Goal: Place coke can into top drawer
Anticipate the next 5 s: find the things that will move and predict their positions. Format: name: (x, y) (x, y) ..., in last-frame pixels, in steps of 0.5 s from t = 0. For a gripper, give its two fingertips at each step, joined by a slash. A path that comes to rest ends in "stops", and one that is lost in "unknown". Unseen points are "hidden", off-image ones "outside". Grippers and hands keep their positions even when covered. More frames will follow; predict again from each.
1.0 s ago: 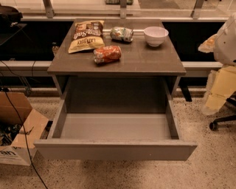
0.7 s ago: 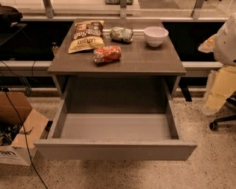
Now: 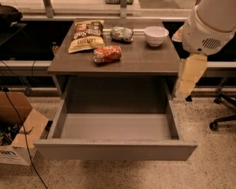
red coke can: (107, 55) (107, 55) (107, 55) (107, 55) (107, 55) (107, 55) (107, 55) (107, 55) (107, 55) (105, 59) (106, 63)
robot gripper: (181, 97)/(173, 39) (156, 86)/(147, 34) (136, 78)/(126, 32) (123, 72)/(112, 32) (117, 68)/(110, 32) (113, 66)/(108, 33) (109, 68)/(105, 36) (106, 69)/(104, 40) (107, 71)/(107, 43) (109, 67)/(108, 53) (110, 72)/(110, 57)

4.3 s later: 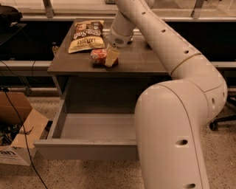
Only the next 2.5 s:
red coke can: (104, 58) (106, 62) (107, 66) (108, 76) (108, 106) (109, 115)
robot gripper: (108, 66)/(108, 51) (109, 70)/(110, 56) (111, 75)/(112, 60) (112, 85)/(113, 70) (110, 114)/(112, 100) (111, 123)/(114, 109)

